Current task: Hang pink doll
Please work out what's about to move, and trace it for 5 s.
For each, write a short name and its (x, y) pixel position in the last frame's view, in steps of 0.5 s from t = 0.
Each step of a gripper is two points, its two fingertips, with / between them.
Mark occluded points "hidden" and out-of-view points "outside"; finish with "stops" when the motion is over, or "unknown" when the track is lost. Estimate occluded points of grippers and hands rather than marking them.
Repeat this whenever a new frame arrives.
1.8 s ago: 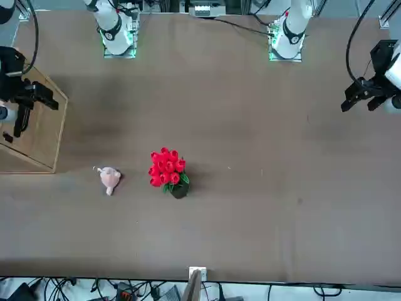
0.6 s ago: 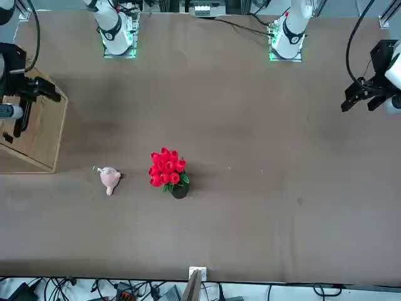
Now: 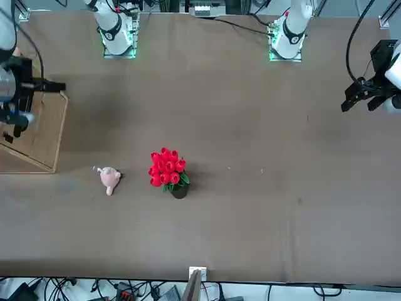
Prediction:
pink plush doll: (110, 179) (110, 179) (110, 179) (110, 179) (110, 179) (110, 179) (110, 179) (110, 179) (110, 177) (101, 172) (67, 160)
left gripper: (65, 86)/(61, 89) (60, 101)/(71, 117) (78, 129)/(85, 152) (107, 156)/(104, 181) (118, 159)/(115, 182) (121, 164)/(117, 184) (118, 169)/(112, 186) (118, 173)/(113, 185) (118, 173)/(114, 183) (109, 167)/(105, 177) (78, 154)/(72, 164)

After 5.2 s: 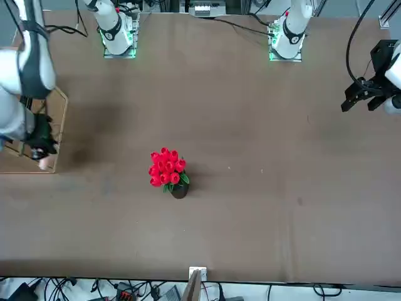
pink plush doll: (44, 153) (32, 149) (30, 148) (31, 149) (30, 150) (30, 150) (30, 150) (30, 150) (30, 149) (32, 148) (35, 148)
left gripper: (55, 145)/(49, 155) (43, 141)/(37, 151) (40, 141)/(34, 150) (41, 142)/(35, 151) (41, 142)/(35, 151) (41, 142)/(34, 152) (40, 143)/(34, 152) (40, 142)/(34, 151) (40, 140)/(34, 150) (40, 134)/(35, 151) (39, 128)/(38, 152)

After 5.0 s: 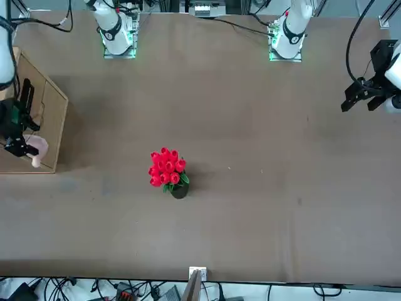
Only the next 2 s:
left gripper: (39, 128)/(38, 152) (42, 128)/(28, 144) (44, 128)/(19, 136) (50, 115)/(22, 120) (54, 102)/(28, 105)

